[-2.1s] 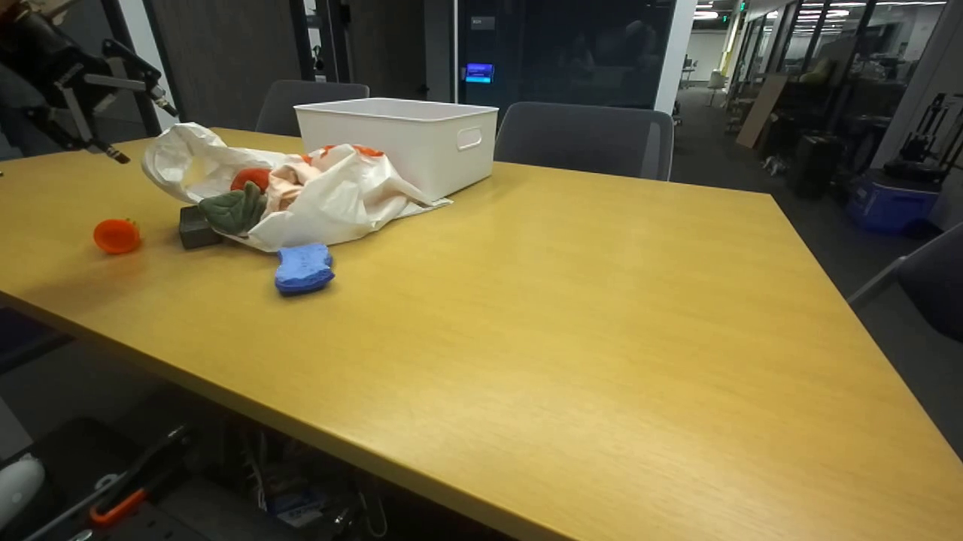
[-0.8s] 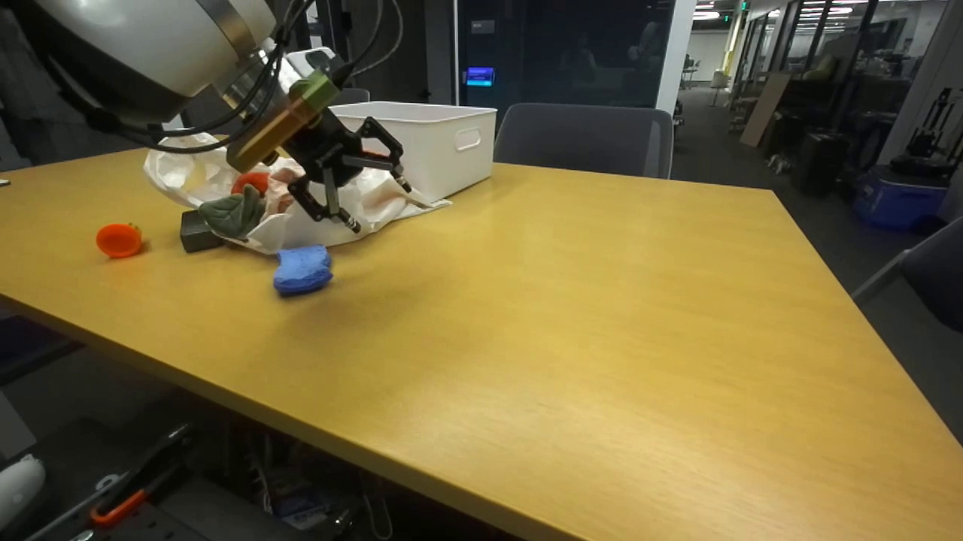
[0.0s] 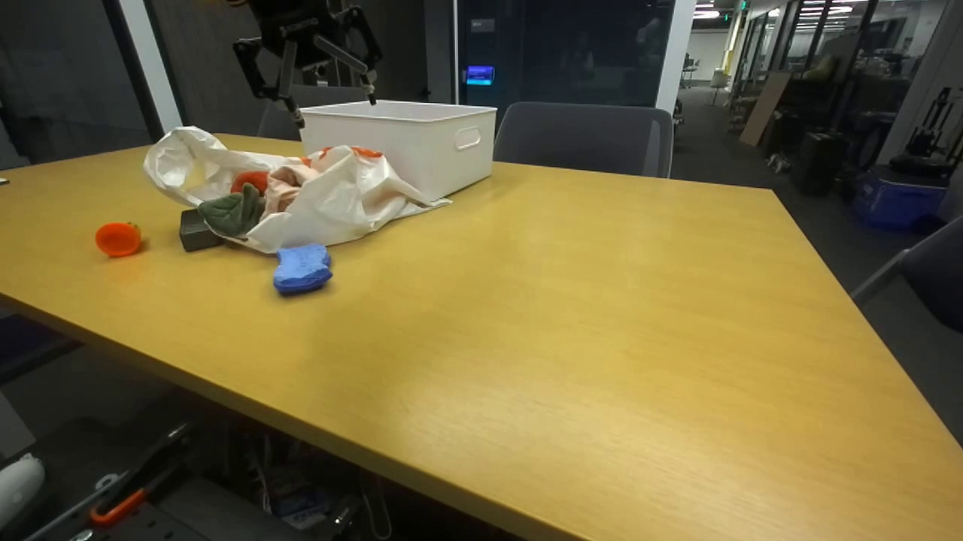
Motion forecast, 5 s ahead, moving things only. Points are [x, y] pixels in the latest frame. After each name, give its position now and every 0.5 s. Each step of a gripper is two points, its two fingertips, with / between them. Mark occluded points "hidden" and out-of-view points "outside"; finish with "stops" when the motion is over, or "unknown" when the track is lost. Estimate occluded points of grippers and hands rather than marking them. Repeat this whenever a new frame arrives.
gripper: [370, 103]/[305, 126] [364, 124]/[301, 144] [358, 158]/[298, 177] [329, 167]/[274, 189] [356, 167]/[310, 197] [353, 182]/[309, 214] [356, 190]/[318, 223] [355, 199]/[330, 221] [351, 208]/[346, 213] [356, 189]/[350, 195] [360, 169]/[354, 175]

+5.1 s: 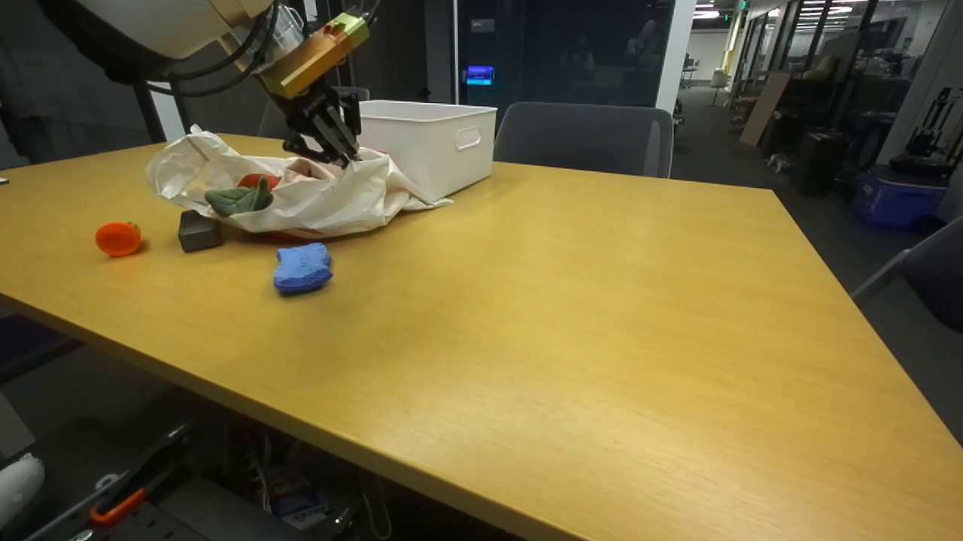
peach cloth: [311, 177] [312, 174] [307, 185] [306, 185] [306, 186] [305, 187] [306, 189] stops
gripper: [360, 167]/[354, 173] [360, 155]/[354, 162] [371, 152]/[363, 159] [347, 146]/[314, 171] [311, 146]/[254, 174] [301, 152]/[240, 175] [355, 187]/[304, 210] [358, 199]/[305, 219] [341, 206]/[283, 220] [336, 220]/[281, 233] [325, 230]/[303, 236]

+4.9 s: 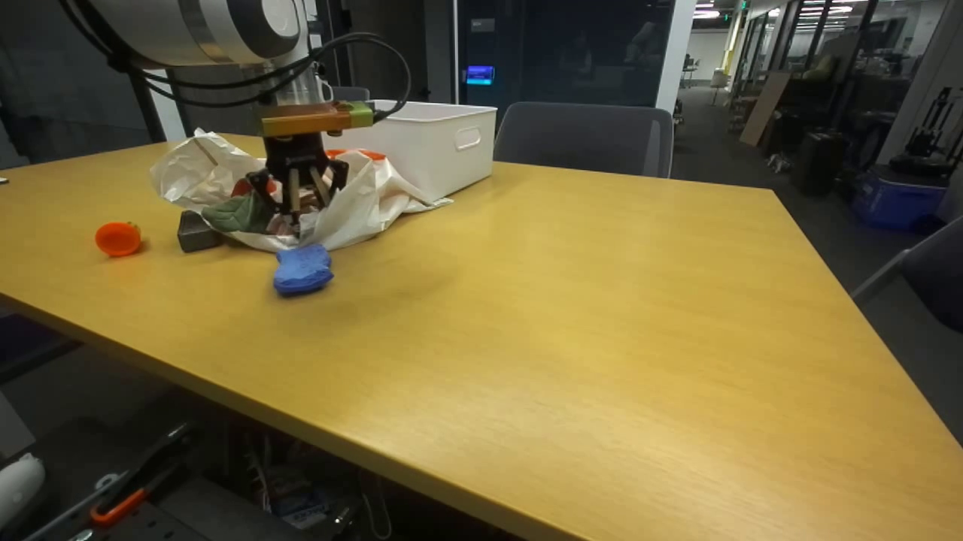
white plastic bag: [290, 194] [300, 191] [334, 193] [367, 190] [397, 187] [408, 191] [419, 194] [427, 198] stops
red plush toy with green leaves: [241, 207] [268, 202] [324, 203] [361, 201] [395, 201] [408, 208] [421, 216] [431, 223] [433, 230] stops
peach cloth: [304, 197] [322, 193] [361, 189] [391, 183] [418, 180] [428, 186] [437, 191] [445, 198] [449, 204] stops
gripper: [327, 230]/[300, 237] [333, 216]/[326, 219] [426, 186]/[416, 189] [474, 160]/[468, 162] [485, 153]/[476, 157] [518, 161]/[480, 183] [535, 154]/[488, 188] [496, 138]/[456, 174] [442, 125]/[402, 157] [476, 132]/[438, 166] [512, 163]/[472, 196]

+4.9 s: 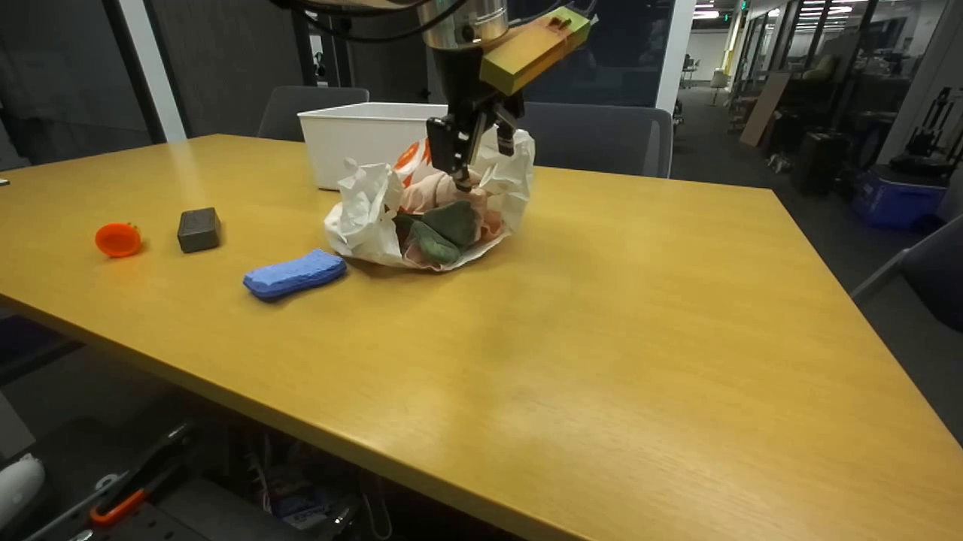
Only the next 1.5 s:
gripper: [507, 157]/[467, 191] [485, 173]/[435, 202] [399, 149]/[324, 175] [364, 133]/[276, 160]

